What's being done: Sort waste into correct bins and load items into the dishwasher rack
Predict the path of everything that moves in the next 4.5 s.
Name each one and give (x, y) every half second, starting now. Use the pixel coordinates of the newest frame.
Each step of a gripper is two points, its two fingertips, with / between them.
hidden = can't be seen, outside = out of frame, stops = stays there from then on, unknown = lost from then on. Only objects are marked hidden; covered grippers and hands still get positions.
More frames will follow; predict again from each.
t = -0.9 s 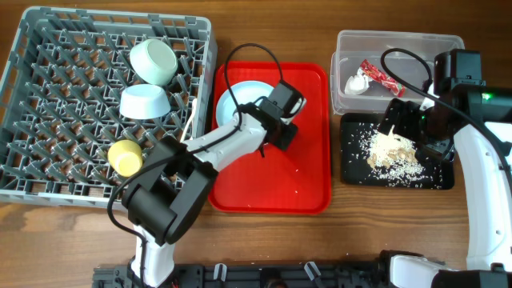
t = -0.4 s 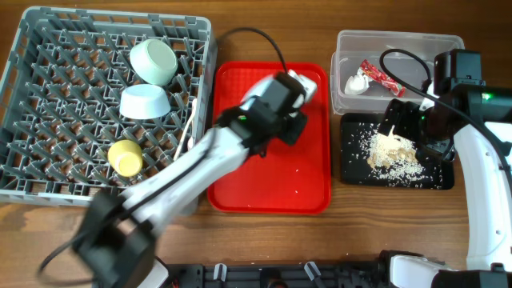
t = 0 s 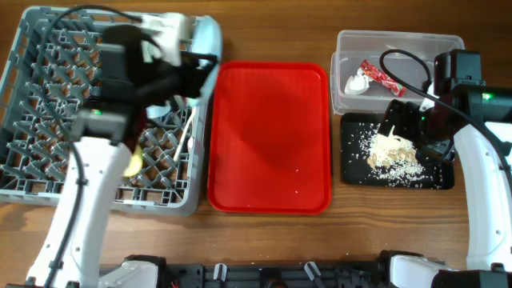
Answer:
light blue plate: (205, 61) (193, 86) stops
robot's left gripper: (220, 61)/(220, 61) (191, 68)/(196, 66) (132, 124)/(168, 106) (132, 160)/(175, 150) (127, 168)/(172, 161) (127, 169)/(172, 162) (127, 169)/(172, 162) (127, 171)/(172, 164) (143, 149)/(184, 151) (147, 152)/(187, 154)
robot's right gripper: (383, 129)/(425, 146) (383, 129)/(425, 146) (348, 92)/(388, 96) (356, 133)/(398, 137) (366, 151)/(410, 155) (369, 142)/(414, 136) (347, 154)/(389, 143) stops

